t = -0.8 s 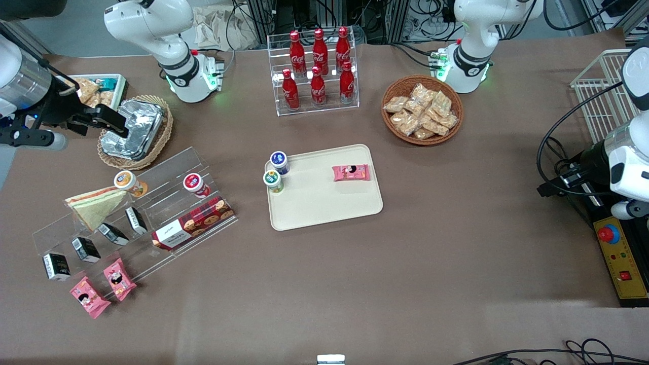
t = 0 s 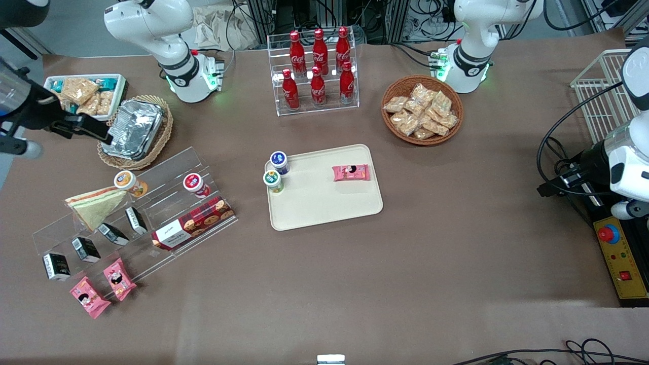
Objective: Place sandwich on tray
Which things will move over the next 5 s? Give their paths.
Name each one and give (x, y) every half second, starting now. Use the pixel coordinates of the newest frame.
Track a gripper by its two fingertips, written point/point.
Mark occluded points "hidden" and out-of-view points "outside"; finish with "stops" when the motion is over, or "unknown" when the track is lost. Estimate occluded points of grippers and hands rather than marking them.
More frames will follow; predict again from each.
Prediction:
wrapped triangular sandwich: (96, 205) (96, 205) (96, 205) (96, 205) (96, 205) (96, 205) (96, 205) (96, 205) (80, 195) (89, 185) (173, 175)
gripper: (75, 135)/(111, 141) (59, 140)/(84, 161) (37, 160)/(59, 184) (31, 179)/(52, 201) (48, 195)/(68, 215) (66, 198)/(85, 216) (71, 200)/(90, 216) (81, 204)/(90, 211) (73, 203)/(81, 209) (53, 187)/(59, 191) (157, 178)/(162, 183)

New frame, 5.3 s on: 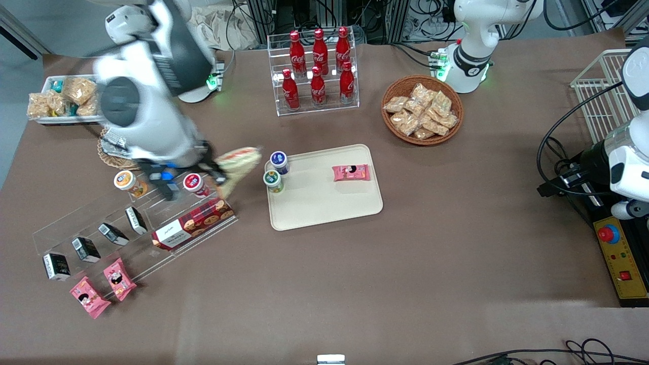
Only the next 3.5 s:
wrapped triangular sandwich: (235, 167) (307, 184) (319, 195) (321, 205) stops
gripper: (216, 171)/(221, 177) (305, 180)/(308, 186) (308, 201)/(310, 206) (310, 207)/(312, 213) (315, 205)/(316, 212) (314, 198)/(317, 219) (302, 184)/(310, 210) (262, 156)/(283, 179)

